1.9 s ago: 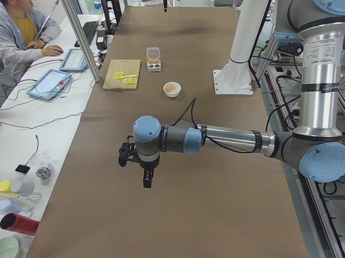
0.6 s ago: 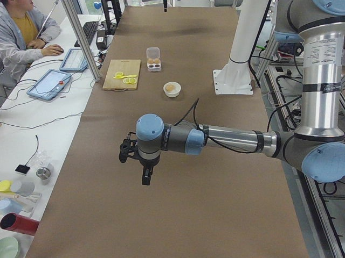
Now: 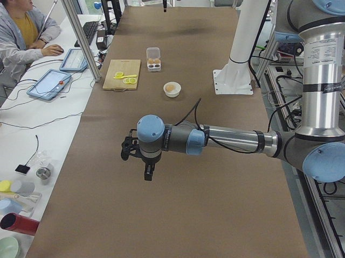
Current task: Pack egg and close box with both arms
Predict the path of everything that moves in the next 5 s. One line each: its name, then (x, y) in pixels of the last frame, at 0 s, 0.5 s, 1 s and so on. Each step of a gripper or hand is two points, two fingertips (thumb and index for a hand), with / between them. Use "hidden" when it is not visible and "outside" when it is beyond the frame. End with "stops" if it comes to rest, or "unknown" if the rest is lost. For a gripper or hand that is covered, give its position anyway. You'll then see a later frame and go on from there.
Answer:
brown egg: (170, 88) (170, 88) (170, 88) (170, 88) (170, 88) (170, 88) (170, 88) (170, 88) (169, 86) (166, 81) (156, 65)
hand on the left: (56, 49)/(63, 51) (56, 49)/(63, 51) (56, 49)/(63, 50) (56, 49)/(63, 50) (56, 49)/(63, 50) (56, 49)/(63, 50) (56, 49)/(63, 50) (56, 49)/(63, 50) (48, 40)/(51, 40) (33, 23)/(30, 20) (24, 13)/(18, 8)
robot's left gripper: (149, 176)/(153, 157) (149, 157)/(150, 140) (153, 119)/(151, 106) (164, 96)/(159, 86) (172, 93)/(169, 84) (172, 91)/(170, 84) (171, 90)/(169, 84) (172, 91)/(170, 85) (172, 90)/(171, 85) (167, 81)/(166, 76) (156, 66)/(157, 61)
robot's right gripper: (165, 14)/(165, 9) (164, 15)/(164, 11) (163, 17)/(163, 13) (164, 18)/(163, 14) stops

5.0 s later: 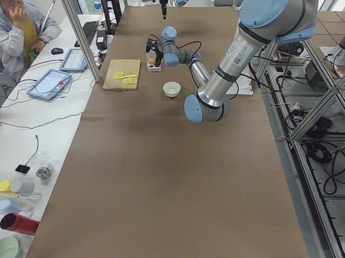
brown egg: (156, 65) (153, 61) (153, 58) (159, 59) (158, 57) (157, 55) (155, 58) (153, 60) (152, 64) stops
hand on the left: (24, 13)/(18, 8) (24, 13)/(18, 7) (24, 14)/(20, 9) (26, 16)/(24, 14) (25, 11)/(25, 8) (25, 6)/(26, 2) (31, 28)/(33, 27) (37, 49)/(40, 51) (38, 53)/(42, 55) stops
robot's left gripper: (157, 67)/(158, 61) (151, 62)/(153, 57) (153, 62)/(156, 58) (159, 62)/(162, 59) (159, 58)/(163, 55) (155, 60)/(158, 58) (154, 62)/(157, 59) (153, 63)/(157, 61) (153, 63)/(157, 60) (152, 63)/(159, 59) (146, 59)/(153, 54)

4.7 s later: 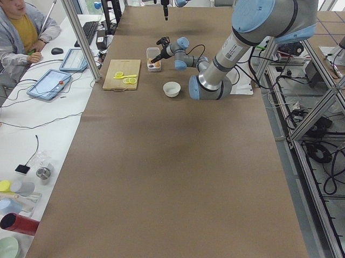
robot's left gripper: (152, 62)/(158, 57) (138, 62)/(145, 55) (120, 81)/(125, 71) (117, 111)/(121, 98) (114, 122)/(117, 108) (114, 124)/(117, 109) (110, 125)/(114, 111) (108, 147)/(115, 131) (119, 177)/(126, 159) (128, 187)/(133, 168) (136, 185)/(141, 166)
robot's right gripper: (166, 22)/(166, 18) (165, 22)/(164, 18) (153, 26)/(154, 21) (150, 43)/(150, 42) (151, 52)/(151, 52) (148, 57)/(148, 57) (144, 36)/(144, 36) (147, 17)/(148, 16) (157, 12)/(157, 7) (161, 12)/(161, 7) (161, 12)/(160, 7)

